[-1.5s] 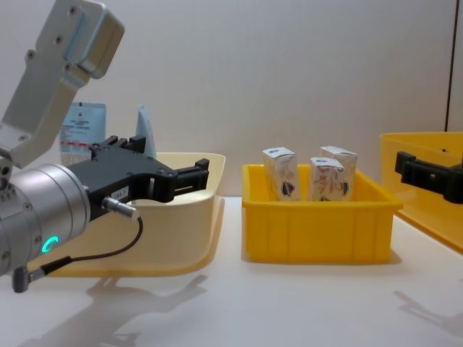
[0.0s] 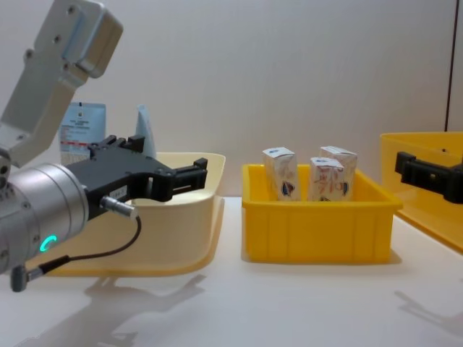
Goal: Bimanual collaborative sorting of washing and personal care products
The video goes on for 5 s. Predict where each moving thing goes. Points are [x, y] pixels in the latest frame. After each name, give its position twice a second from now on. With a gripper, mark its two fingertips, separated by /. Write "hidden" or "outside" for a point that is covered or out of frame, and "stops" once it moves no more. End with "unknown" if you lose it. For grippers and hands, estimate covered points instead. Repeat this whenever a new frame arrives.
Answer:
blue and white cleanser tube: [148, 175] [148, 175] [148, 175] [148, 175] [150, 175] [155, 174] [162, 160] [181, 125] [219, 90] [255, 68] [286, 63]
left gripper: [138, 145]/[202, 171] [129, 144]/[190, 164] [119, 143]/[179, 156] [115, 142]/[172, 150] [129, 147]/[181, 153] [142, 150]/[177, 154] [155, 137]/[175, 139] [173, 102]/[194, 102] [209, 67]/[231, 64] [243, 43]/[265, 37] [274, 34]/[296, 28]
right gripper: [402, 163]/[462, 155] [402, 163]/[462, 155] [402, 163]/[462, 155] [402, 163]/[462, 155] [402, 163]/[462, 155] [402, 163]/[462, 155] [402, 163]/[462, 155] [402, 163]/[462, 155] [402, 163]/[462, 155] [400, 154]/[462, 146] [396, 130]/[460, 126]

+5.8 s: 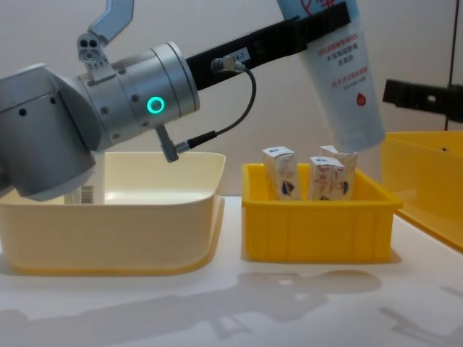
blue and white cleanser tube: [336, 56] [337, 56] [339, 56] [338, 56] [343, 56] [371, 52] [400, 48] [452, 43] hidden hidden hidden
left gripper: [323, 20]/[345, 13] [324, 19]/[347, 12] [325, 18]/[348, 12] [325, 18]/[349, 12] [322, 19]/[350, 11] [310, 24]/[358, 9] [298, 29]/[366, 8] stops
right gripper: [389, 91]/[457, 93] [359, 94]/[426, 88] [329, 97]/[394, 83] [315, 100]/[368, 85] [318, 101]/[355, 89] [349, 95]/[383, 84] [379, 89]/[411, 79] [438, 77]/[454, 70] outside outside outside

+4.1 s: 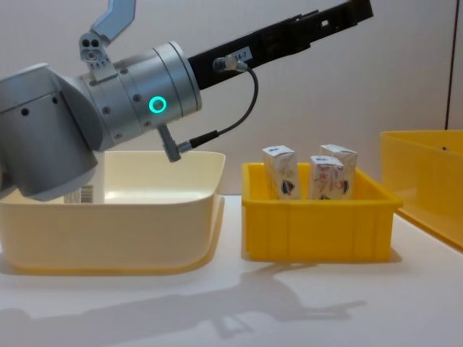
left gripper: [295, 30]/[367, 7] [295, 30]/[367, 7] [295, 30]/[367, 7] [295, 30]/[367, 7] [295, 30]/[367, 7] [295, 30]/[367, 7] [291, 37]/[362, 17] [265, 76]/[328, 71] [236, 111]/[293, 120] [194, 132]/[254, 150] [156, 143]/[218, 168]
right gripper: outside outside outside outside outside outside outside outside [442, 111]/[462, 110] [413, 148]/[462, 142] [393, 167]/[458, 159]

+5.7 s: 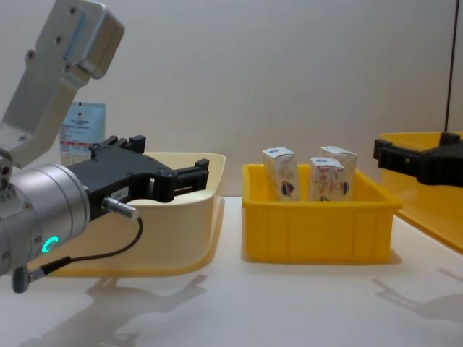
pink floral soap box: [325, 199] [325, 199] [325, 199] [325, 199] [325, 199] [325, 199] [321, 198] [318, 190] [337, 145] [391, 77] [460, 58]
right gripper: [379, 150]/[446, 142] [376, 149]/[442, 141] [357, 153]/[421, 145] [337, 153]/[399, 146] [317, 159]/[376, 153] [298, 174]/[356, 167] [293, 181]/[341, 175] [302, 174]/[332, 170] [321, 127]/[352, 126] [379, 56]/[406, 59] [454, 31]/[462, 38]

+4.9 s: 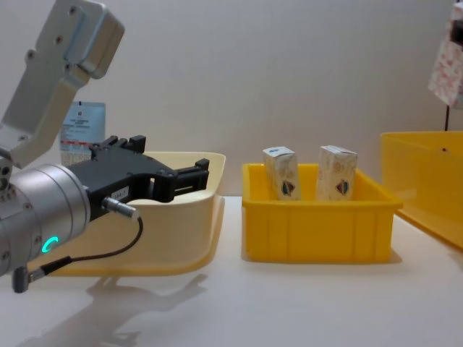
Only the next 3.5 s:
right gripper: [454, 31]/[462, 38] outside outside outside outside outside outside [413, 150]/[462, 143]

